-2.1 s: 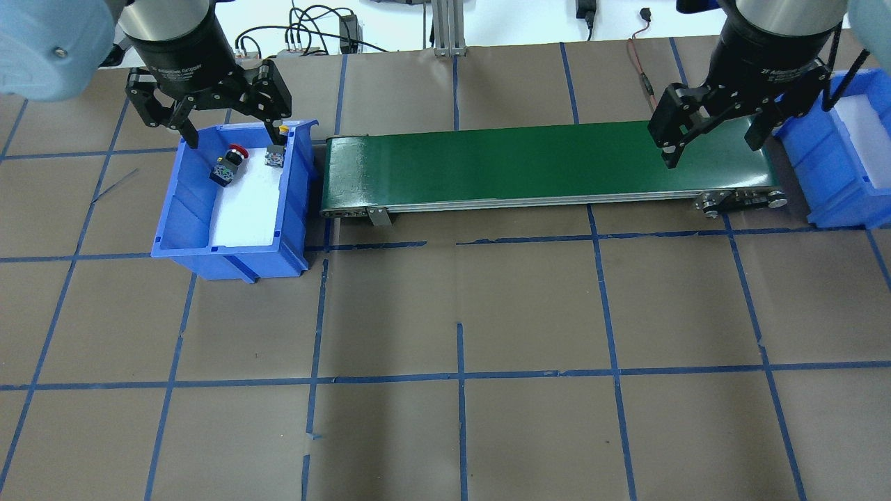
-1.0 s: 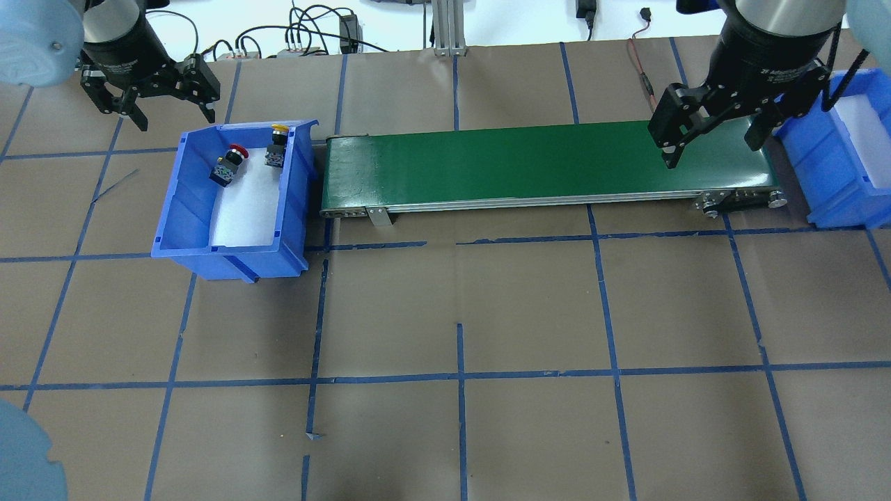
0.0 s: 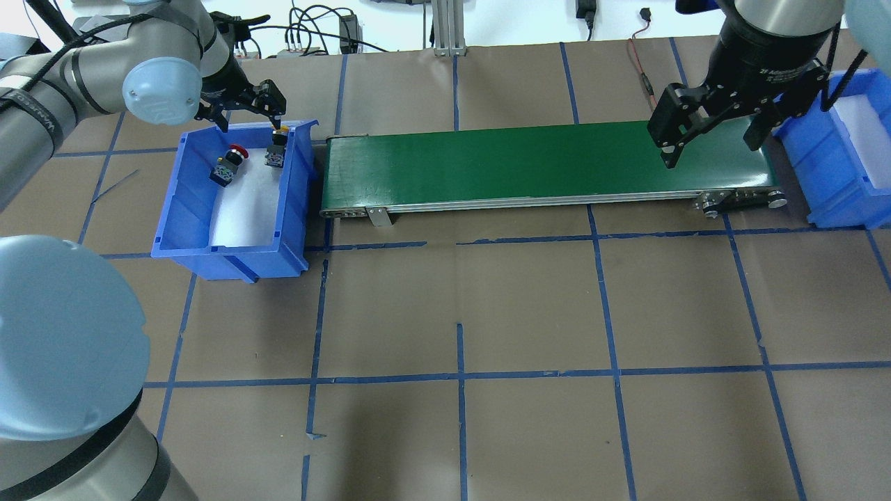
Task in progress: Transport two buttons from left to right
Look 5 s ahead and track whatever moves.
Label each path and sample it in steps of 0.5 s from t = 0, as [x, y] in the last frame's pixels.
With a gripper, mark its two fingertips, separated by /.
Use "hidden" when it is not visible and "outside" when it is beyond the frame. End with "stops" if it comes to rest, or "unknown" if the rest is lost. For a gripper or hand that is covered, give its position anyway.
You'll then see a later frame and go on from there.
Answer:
yellow-capped push button: [277, 146] [277, 146] [277, 146] [277, 146] [277, 146] [274, 145] [268, 139] [255, 130] [256, 117] [300, 119] [359, 139]
robot's left gripper: [227, 128]/[275, 124] [233, 126]/[280, 126] [243, 125]/[284, 123] [252, 127]/[290, 124] [258, 129]/[288, 127] [261, 130]/[287, 128] [262, 129]/[282, 128] [247, 113]/[268, 111] [225, 95]/[250, 91] [293, 103]/[318, 98] [354, 128]/[377, 122]

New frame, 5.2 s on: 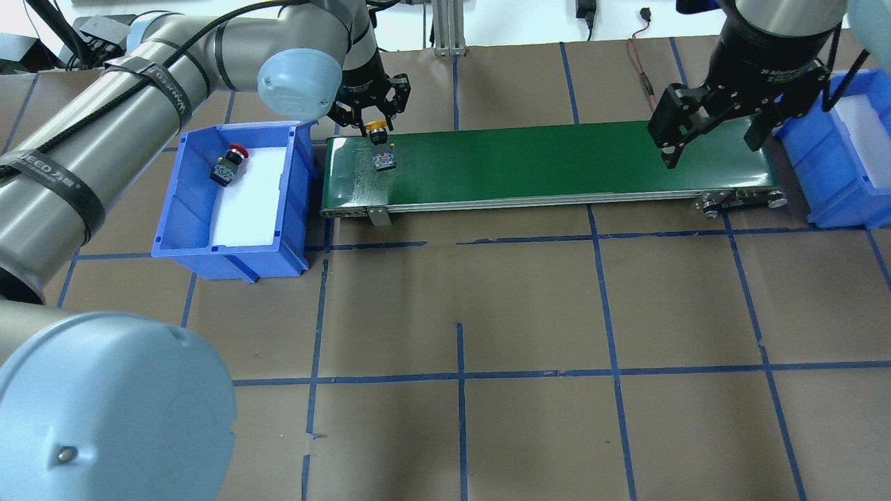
yellow-capped push button: [380, 146] [395, 149] [403, 147] [410, 147] [417, 147] [424, 147] [431, 147] [438, 146] [445, 146] [452, 146] [459, 146]
robot's left gripper: [365, 132]/[387, 126] [349, 129]/[395, 119] [274, 100]/[326, 95] [200, 103]/[250, 106] [215, 116]/[255, 122] [223, 130]/[259, 136] [223, 137]/[259, 144] [227, 149]/[262, 155] [229, 150]/[260, 156] [233, 142]/[246, 144] [229, 132]/[241, 134]
robot's right gripper: [670, 163]/[747, 147] [669, 163]/[746, 148] [671, 165]/[748, 150] [669, 164]/[746, 151] [667, 160]/[747, 155] [659, 162]/[739, 159] [648, 161]/[727, 159] [648, 162]/[726, 159] [628, 153]/[702, 149] [564, 148]/[627, 140] [524, 151]/[581, 146]

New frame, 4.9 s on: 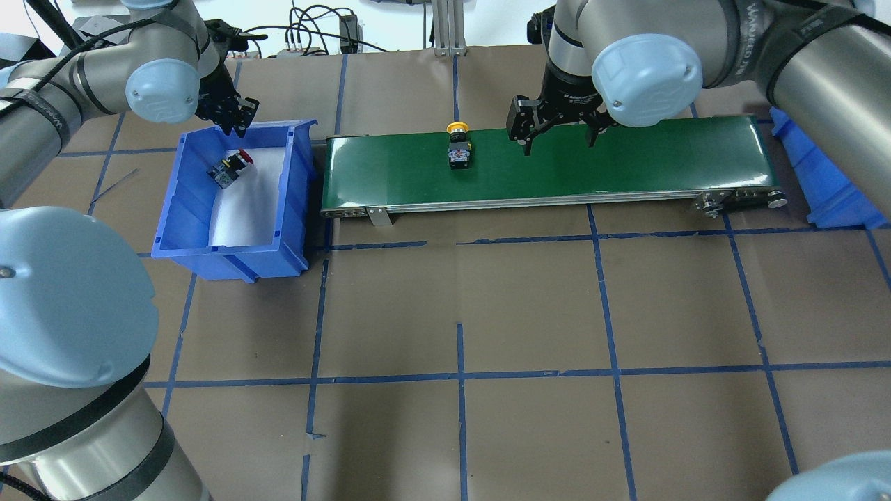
yellow-capped push button: [458, 146] [465, 145] [473, 145] [480, 145] [487, 145] [494, 145] [500, 144] [513, 138] [572, 114] [675, 102] [784, 107]
red-capped push button: [231, 168] [231, 168] [231, 168] [231, 168] [231, 168] [231, 168] [227, 162] [214, 148] [208, 138] [258, 134] [325, 138]
robot's left gripper: [229, 132]/[241, 134] [223, 138]/[255, 144] [225, 141]/[260, 155] [225, 137]/[254, 159] [230, 145]/[256, 169] [232, 153]/[257, 175] [235, 152]/[248, 163] [221, 136]/[237, 146] [207, 120]/[227, 128] [249, 116]/[272, 118] [333, 133]/[355, 132]
robot's right gripper: [530, 151]/[588, 144] [498, 147]/[553, 147] [472, 152]/[524, 156] [469, 154]/[519, 158] [474, 150]/[519, 154] [480, 151]/[521, 153] [489, 151]/[518, 152] [500, 147]/[520, 147] [557, 122]/[579, 121] [667, 102]/[692, 101] [775, 106]/[802, 107]

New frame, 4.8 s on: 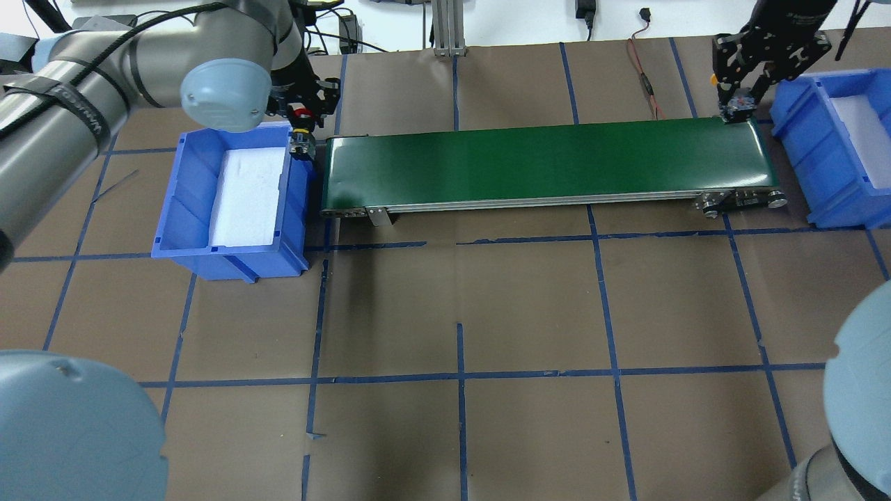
yellow-capped push button: [734, 100] [840, 115] hidden hidden [887, 135] [880, 143] [872, 153] [870, 158] stops
red-capped push button: [301, 134] [352, 143] [379, 146] [388, 146] [395, 145] [402, 145] [409, 144] [417, 144] [425, 143] [432, 143] [439, 143]
robot's left gripper: [295, 123]/[318, 122] [359, 136]/[379, 134] [350, 129]/[389, 125] [279, 112]/[332, 107] [187, 110]/[249, 101] [164, 114]/[231, 104] [160, 109]/[228, 99] [161, 103]/[229, 93] [166, 109]/[232, 100] [166, 111]/[233, 102] [174, 118]/[239, 110]
robot's right gripper: [725, 103]/[752, 102] [842, 120]/[871, 121] outside outside outside [888, 153]/outside [873, 162]/outside [867, 168]/[888, 167] [864, 169]/[886, 168] [866, 166]/outside outside

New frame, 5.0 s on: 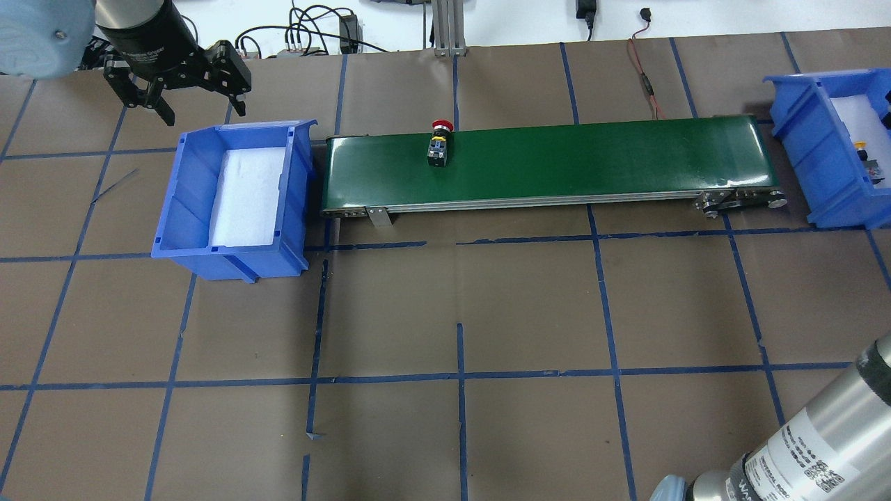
red-capped push button: [440, 143] [449, 142] [456, 142] [463, 142] [471, 142] [478, 141] [486, 141] [494, 141] [502, 141] [510, 140] [517, 139]
robot's right gripper: [890, 126]/outside [820, 79]/[861, 71] [718, 65]/[758, 58] [619, 77]/[660, 78] [554, 98]/[594, 105] [504, 122]/[544, 134] [489, 139]/[528, 151] [486, 137]/[524, 149] [488, 140]/[525, 151] [489, 146]/[525, 154] [501, 158]/[529, 163]

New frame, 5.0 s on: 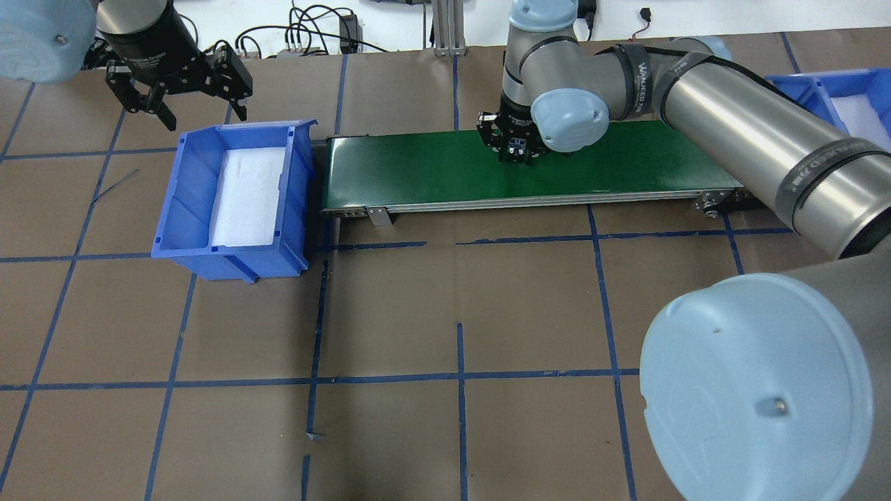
red-capped push button: [518, 139] [541, 126] [615, 105] [726, 86] [815, 78] [864, 73] [884, 73] [874, 87] [858, 94] [851, 95] [847, 101]
robot's right gripper: [502, 159]/[529, 163] [517, 151]/[535, 153] [609, 123]/[627, 123] [725, 111]/[744, 111] [832, 100]/[855, 98] [886, 98]/outside outside [880, 111]/outside [860, 117]/[878, 115] [853, 116]/[870, 114] [844, 118]/[866, 115]

